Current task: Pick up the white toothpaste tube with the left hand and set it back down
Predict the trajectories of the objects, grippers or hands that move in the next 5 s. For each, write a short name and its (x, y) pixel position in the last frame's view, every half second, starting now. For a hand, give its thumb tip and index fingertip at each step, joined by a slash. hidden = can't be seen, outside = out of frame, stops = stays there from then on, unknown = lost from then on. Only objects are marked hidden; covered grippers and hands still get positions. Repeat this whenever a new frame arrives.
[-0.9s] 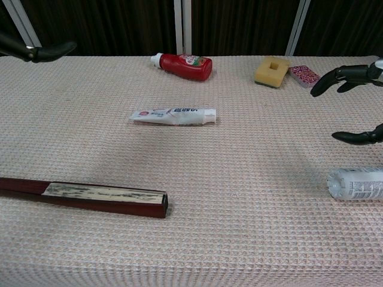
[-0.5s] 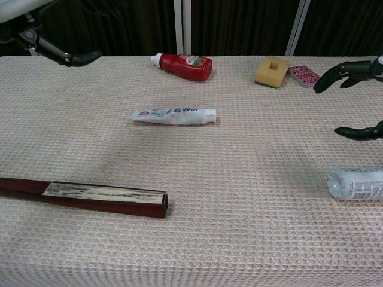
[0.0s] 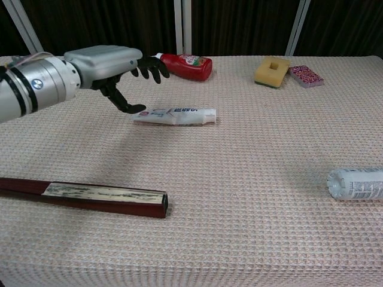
white toothpaste tube: (174, 117) (174, 117) (173, 115) (172, 110) (183, 93) (205, 76) (216, 67) (220, 63) (219, 65) (217, 70) (211, 80)
left hand: (145, 108)/(159, 83) (166, 122)/(177, 101) (172, 124)/(182, 107) (172, 118)/(180, 101) (183, 101)/(190, 78) (202, 86)/(208, 56) (214, 78)/(218, 45) (216, 74)/(222, 41) (215, 76)/(221, 43) (210, 83)/(217, 51) (211, 92)/(216, 59)
right hand: outside outside outside outside (373, 66)/(382, 18) (320, 54)/(338, 4) (293, 53)/(308, 0) (280, 47)/(292, 0) (279, 44)/(288, 0) (284, 46)/(287, 3) (279, 35)/(274, 9)

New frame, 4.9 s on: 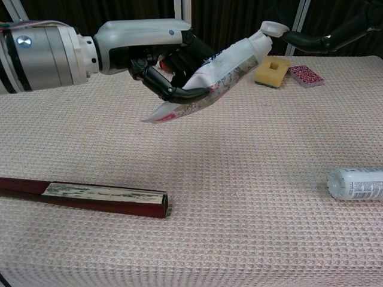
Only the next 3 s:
white toothpaste tube: (211, 79) (210, 84) (207, 88) (189, 89) (162, 95) (160, 106) (161, 108)
left hand: (211, 91)/(215, 58) (211, 95)/(217, 63) (209, 98)/(216, 68) (191, 97)/(198, 69) (161, 99)/(166, 81) (139, 93)/(147, 94) outside
right hand: (281, 36)/(276, 9) (271, 31)/(266, 9) (272, 22)/(267, 7) (306, 1)/(302, 0) outside outside outside

